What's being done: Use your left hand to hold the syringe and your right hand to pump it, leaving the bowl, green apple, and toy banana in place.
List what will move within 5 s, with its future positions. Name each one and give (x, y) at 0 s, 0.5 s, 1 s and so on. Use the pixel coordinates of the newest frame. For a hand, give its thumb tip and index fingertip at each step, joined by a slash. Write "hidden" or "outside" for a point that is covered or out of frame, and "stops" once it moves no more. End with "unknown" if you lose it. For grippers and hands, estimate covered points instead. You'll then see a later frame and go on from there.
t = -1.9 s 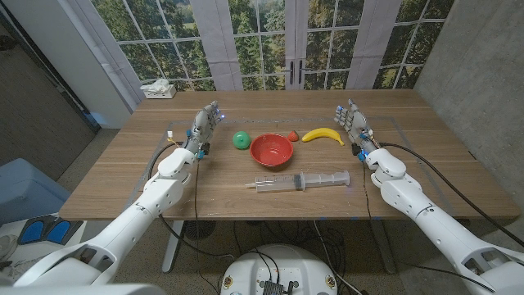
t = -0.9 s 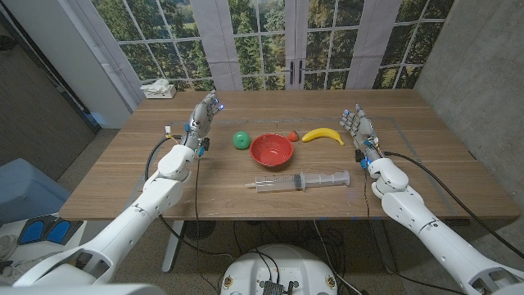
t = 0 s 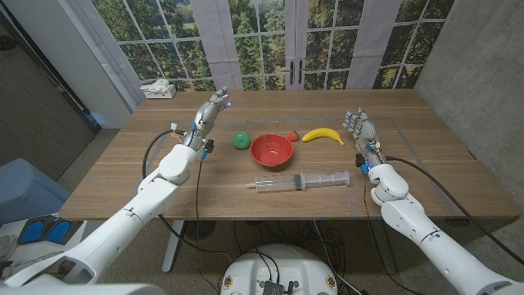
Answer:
left hand: (229, 104)/(226, 87) (234, 104)/(232, 87) (241, 105)/(240, 89) (248, 106)/(247, 91) (255, 110)/(255, 95) (262, 115)/(263, 99) (269, 121)/(271, 104) (275, 125)/(278, 109) (279, 132)/(283, 115) (281, 138)/(287, 121) (283, 145)/(290, 127)
right hand: (359, 107)/(348, 113) (362, 108)/(350, 114) (365, 109)/(353, 115) (368, 110)/(356, 115) (371, 112)/(359, 117) (374, 114)/(362, 118) (377, 115)/(364, 119) (379, 116)/(366, 119) (381, 118)/(368, 121) (383, 120)/(370, 123) (385, 122)/(371, 125)

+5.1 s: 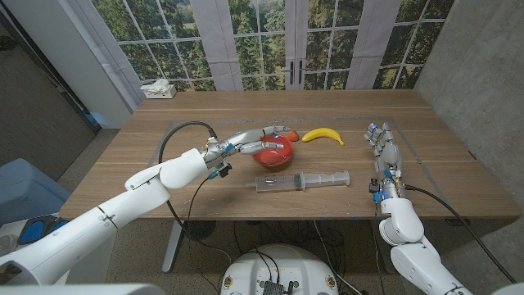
left hand: (283, 146)/(291, 129) (285, 153)/(292, 135) (286, 160)/(293, 142) (288, 167)/(294, 151) (289, 174)/(295, 159) (289, 179)/(294, 163) (290, 182)/(295, 167) (289, 184)/(296, 170) stops
right hand: (386, 123)/(372, 125) (387, 125)/(373, 126) (389, 126)/(375, 128) (391, 128)/(377, 129) (393, 129)/(378, 130) (395, 130)/(380, 131) (397, 131)/(381, 132) (399, 132)/(383, 134) (401, 135)/(384, 136) (403, 138)/(386, 139) (405, 140)/(388, 141)

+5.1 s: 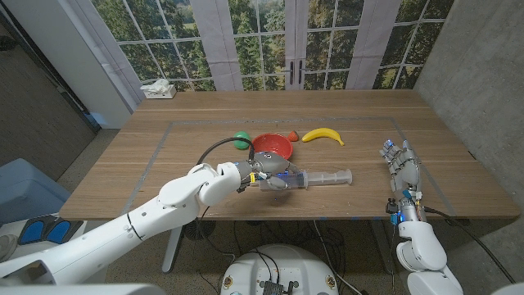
large clear plastic syringe: (303, 179) (305, 178) (304, 177) (303, 176) (306, 176) (308, 175) (310, 173) (313, 166) (316, 159) (319, 149) (321, 140)
left hand: (287, 186)/(299, 171) (288, 185)/(300, 171) (286, 185)/(298, 171) (285, 184)/(298, 170) (287, 183)/(300, 169) (289, 183)/(302, 169) (290, 181)/(304, 167) (292, 175)/(306, 159) (293, 169)/(308, 152) (294, 161)/(309, 144) (295, 153)/(311, 136)
right hand: (405, 140)/(388, 141) (407, 141)/(389, 142) (408, 142)/(390, 143) (410, 144)/(392, 144) (412, 145)/(394, 145) (415, 146)/(396, 145) (418, 147)/(399, 146) (424, 147)/(405, 145) (430, 147)/(410, 144) (433, 145)/(413, 144) (434, 144)/(414, 142)

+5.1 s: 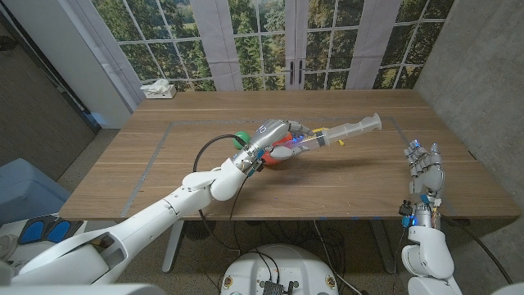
large clear plastic syringe: (321, 138) (321, 133) (320, 126) (317, 119) (314, 113) (310, 108) (309, 107) (310, 106) stops
left hand: (296, 152)/(311, 134) (295, 146)/(312, 129) (294, 141)/(311, 123) (291, 134)/(308, 117) (288, 129)/(305, 111) (286, 124)/(302, 106) stops
right hand: (434, 144)/(414, 142) (430, 142)/(410, 140) (426, 139)/(406, 137) (421, 134)/(401, 133) (415, 128)/(395, 127) (409, 116)/(390, 118) (402, 102)/(384, 106) (397, 90)/(381, 95) (392, 78)/(379, 85) (387, 67)/(376, 75) (382, 62)/(373, 70)

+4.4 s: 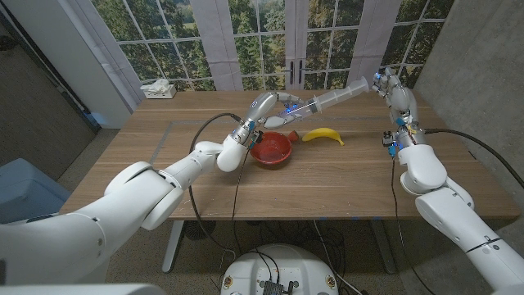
right hand: (388, 68)/(377, 76) (383, 63)/(373, 71) (378, 58)/(370, 66) (373, 53)/(367, 61) (368, 51)/(362, 60) (361, 50)/(356, 60) (353, 50)/(350, 59) (351, 48)/(347, 58) (346, 47)/(342, 56) (341, 46)/(337, 56) (334, 47)/(330, 56)

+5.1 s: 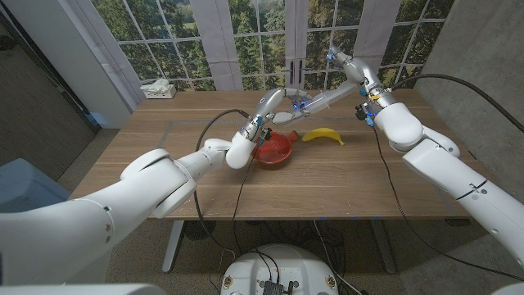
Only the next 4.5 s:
right hand: (332, 47)/(329, 57) (327, 49)/(324, 59) (321, 52)/(319, 61) (317, 55)/(314, 64) (313, 58)/(311, 67) (309, 61)/(307, 69) (305, 63)/(303, 71) (303, 63)/(301, 71) (307, 62)/(305, 70) (313, 60)/(311, 69)

